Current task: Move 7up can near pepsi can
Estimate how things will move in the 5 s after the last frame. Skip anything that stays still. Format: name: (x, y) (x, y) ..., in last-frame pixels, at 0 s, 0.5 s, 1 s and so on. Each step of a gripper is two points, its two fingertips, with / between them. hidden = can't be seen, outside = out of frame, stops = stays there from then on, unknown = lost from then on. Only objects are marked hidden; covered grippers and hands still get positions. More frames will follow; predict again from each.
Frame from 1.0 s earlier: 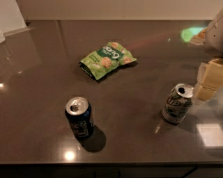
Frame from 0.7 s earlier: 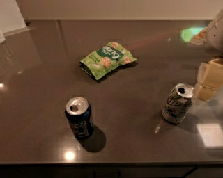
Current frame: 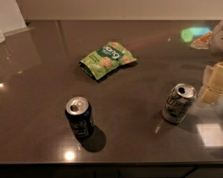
white and green 7up can: (179, 104) (179, 104) (179, 104) (179, 104) (179, 104) (178, 104) (173, 101) (165, 97) (148, 99) (132, 104) (121, 110)
robot gripper with yellow fingers: (191, 46)/(200, 105) (192, 53)/(199, 113) (192, 60)/(197, 120) (191, 67)/(194, 124) (186, 72)/(186, 120) (180, 77)/(179, 117) (173, 78)/(170, 111) (164, 78)/(161, 104) (146, 80)/(144, 104) (129, 85)/(129, 109) (115, 90)/(117, 116)

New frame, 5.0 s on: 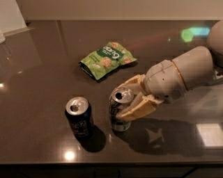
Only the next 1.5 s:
white and green 7up can: (121, 110) (116, 112) (114, 112) (113, 113)
robot gripper with yellow fingers: (115, 90)/(117, 116) (110, 93)/(113, 120) (107, 94)/(110, 120) (108, 82)/(120, 136)

